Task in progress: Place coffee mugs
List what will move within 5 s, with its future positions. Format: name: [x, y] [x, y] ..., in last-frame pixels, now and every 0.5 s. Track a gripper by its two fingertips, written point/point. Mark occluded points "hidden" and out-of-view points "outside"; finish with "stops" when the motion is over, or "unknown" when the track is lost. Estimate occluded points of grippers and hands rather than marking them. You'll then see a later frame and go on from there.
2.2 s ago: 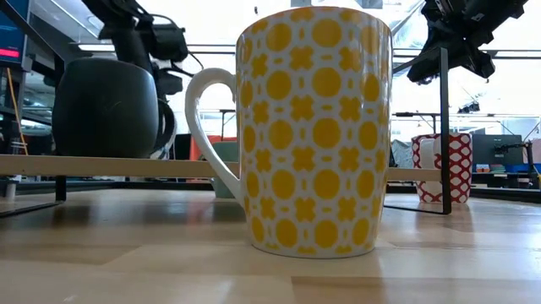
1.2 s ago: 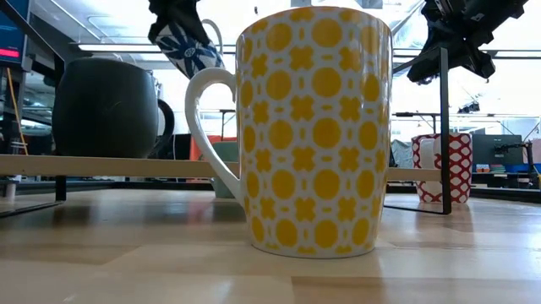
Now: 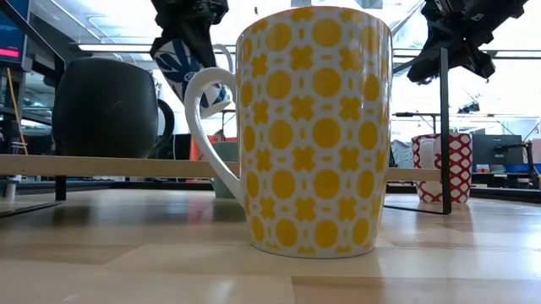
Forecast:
blue and white floral mug: [194, 75] [200, 86] [204, 95] [202, 97] [201, 99] [199, 104] [197, 110] [194, 113] [198, 117] stops
robot's left gripper: [211, 64]/[211, 64] [223, 76]/[223, 76] [220, 89]/[220, 89] [217, 87]/[217, 87] [216, 86]/[216, 86] [210, 103]/[210, 103] [209, 105]/[209, 105] [209, 109]/[209, 108] [207, 111]/[210, 109] [206, 111]/[209, 107] [202, 108]/[204, 105]

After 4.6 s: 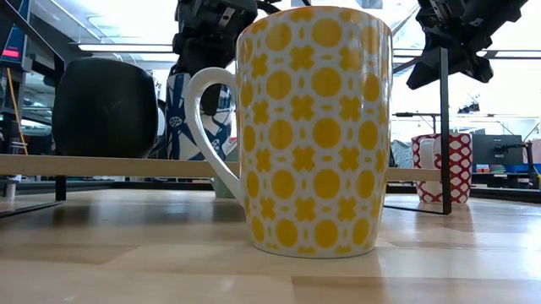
robot's left gripper: [205, 110]/[208, 106] [199, 109]/[202, 105] [200, 109]/[202, 105] [200, 109]/[203, 105] [197, 107]/[204, 97] [203, 90]/[211, 79] [236, 44]/[243, 32] [201, 81]/[206, 79] [196, 101]/[202, 100] stops

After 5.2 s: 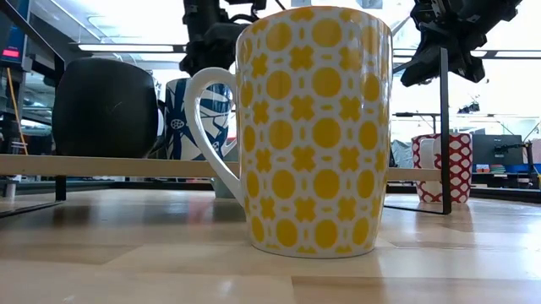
robot's left gripper: [213, 99]/[219, 97] [233, 91]/[239, 85] [232, 89]/[238, 81] [227, 97]/[233, 90] [244, 97]/[251, 93] [244, 110]/[251, 106] [243, 60]/[248, 52] [148, 19]/[152, 15] [108, 83]/[112, 75] [147, 79]/[150, 71] [152, 73]/[156, 65]
robot's right gripper: [401, 83]/[402, 84] [401, 83]/[402, 84] [401, 83]/[402, 84] [402, 83]/[402, 84] [402, 84]/[403, 84] [403, 84]/[404, 85] [401, 76]/[402, 77] [411, 52]/[411, 53] [428, 65]/[429, 66] [452, 97]/[453, 98] [451, 121]/[452, 121]

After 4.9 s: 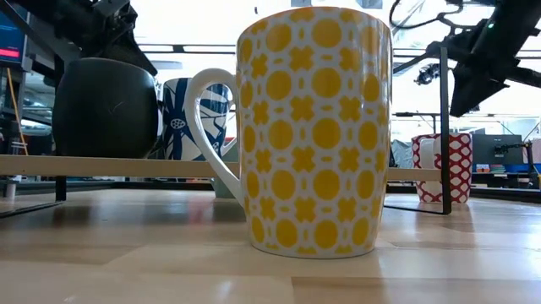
red and white patterned mug: [442, 167] [442, 167] [442, 167] [442, 167] [439, 164] [425, 151] [414, 140] hidden [299, 30] [293, 29] hidden
robot's left gripper: [150, 75]/[154, 66] [152, 73]/[156, 64] [152, 73]/[156, 64] [152, 73]/[156, 64] [152, 73]/[156, 65] [152, 75]/[156, 66] [151, 83]/[156, 75] [152, 57]/[154, 47] [149, 50]/[151, 40] stops
robot's right gripper: [452, 117]/[453, 117] [445, 124]/[447, 125] [440, 127]/[456, 131] [443, 148]/[459, 148] [439, 169]/[455, 166] [441, 166]/[442, 165] [417, 113]/[417, 113] [353, 37]/[353, 37] [309, 4]/[309, 4] [290, 30]/[290, 30] [278, 69]/[278, 69]

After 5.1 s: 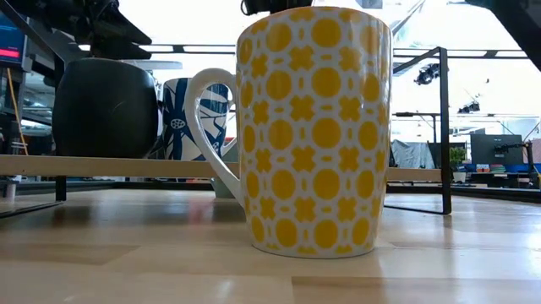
robot's right gripper: [276, 75]/[276, 75] [277, 116]/[277, 116] [267, 122]/[267, 122] [267, 123]/[267, 123] [265, 124]/[265, 124] [264, 123]/[264, 123] [260, 121]/[260, 121] [259, 118]/[259, 118] [260, 119]/[260, 119] [256, 127]/[256, 127] [257, 128]/[257, 129]

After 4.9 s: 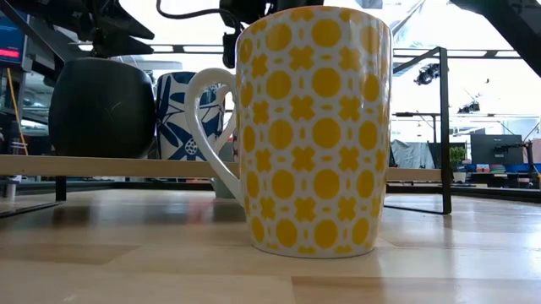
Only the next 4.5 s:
robot's right gripper: [257, 128]/[257, 128] [257, 128]/[257, 129] [260, 118]/[260, 121] [262, 83]/[263, 88] [309, 32]/[309, 40] outside outside outside outside/[429, 11] [440, 53]/[438, 67]

